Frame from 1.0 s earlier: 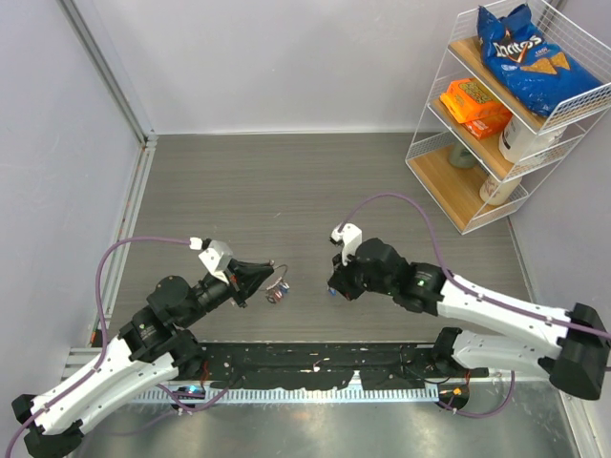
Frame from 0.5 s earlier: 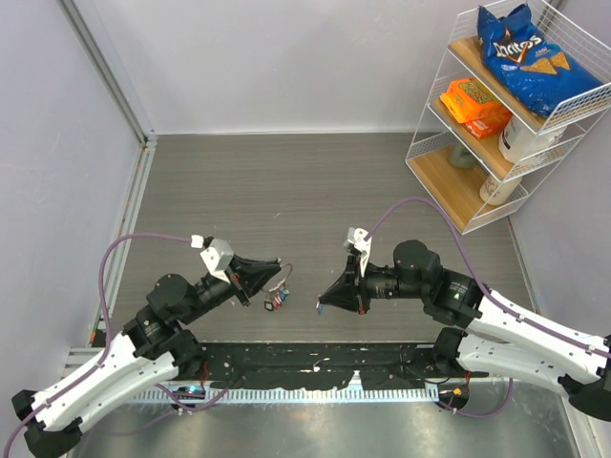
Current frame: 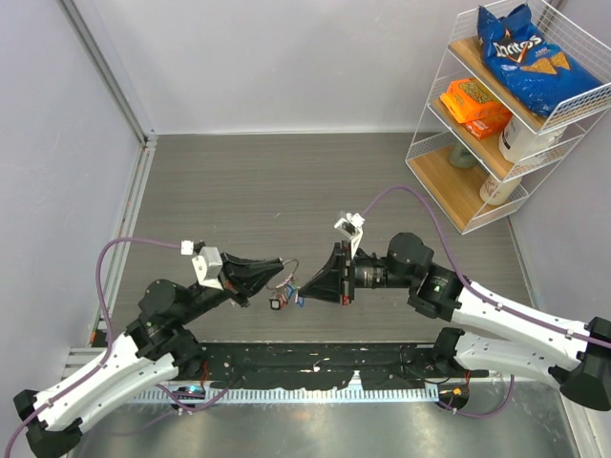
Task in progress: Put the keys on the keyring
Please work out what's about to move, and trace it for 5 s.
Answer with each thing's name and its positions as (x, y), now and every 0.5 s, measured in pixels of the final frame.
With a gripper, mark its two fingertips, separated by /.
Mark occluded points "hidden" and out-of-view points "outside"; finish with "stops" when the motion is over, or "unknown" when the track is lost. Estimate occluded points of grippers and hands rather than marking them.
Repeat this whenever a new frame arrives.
key with blue tag: (299, 298) (290, 291) (281, 284) (279, 285) stops
robot's left gripper: (282, 263)/(282, 263) (279, 266)/(279, 267) (276, 270)/(277, 271) (276, 269)/(276, 270) (277, 271)/(277, 272) stops
robot's right gripper: (299, 292)/(299, 291) (286, 281)/(286, 280) (282, 277)/(282, 276) (280, 278)/(280, 278) (279, 278)/(279, 277) (279, 276)/(279, 276) (279, 276)/(279, 276) (279, 275)/(279, 275) (279, 275)/(278, 275) (281, 269)/(281, 269) (280, 269)/(280, 269)

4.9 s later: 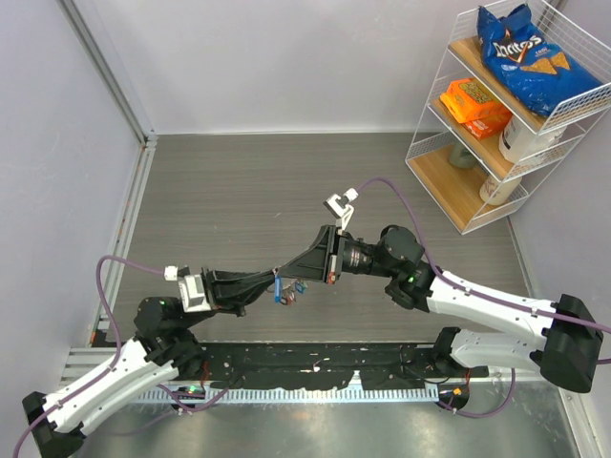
metal keyring with tagged keys: (289, 288) (289, 294) (289, 299) (285, 280) (303, 279) (308, 276) (296, 261) (289, 243) (300, 254) (309, 258) (310, 255)
key with blue tag: (277, 288) (278, 286) (279, 284) (280, 279) (287, 275) (298, 280) (302, 282) (296, 259) (311, 252) (328, 256) (329, 257)
robot's left gripper: (279, 274)/(279, 275) (280, 279)/(281, 283) (281, 273)/(286, 295) (284, 268)/(293, 296) (290, 275)/(291, 277) (293, 276)/(293, 276) (288, 269)/(288, 269) (285, 244)/(285, 244) (302, 238)/(305, 241) (288, 229)/(310, 244) (264, 233)/(295, 252)
robot's right gripper: (280, 269)/(280, 269) (281, 273)/(281, 273) (284, 269)/(284, 269) (286, 261)/(286, 261) (288, 261)/(288, 261) (302, 266)/(302, 266) (316, 277)/(319, 273) (333, 286)/(342, 282) (345, 293)/(356, 289) (349, 295)/(362, 290) (348, 281)/(376, 273)

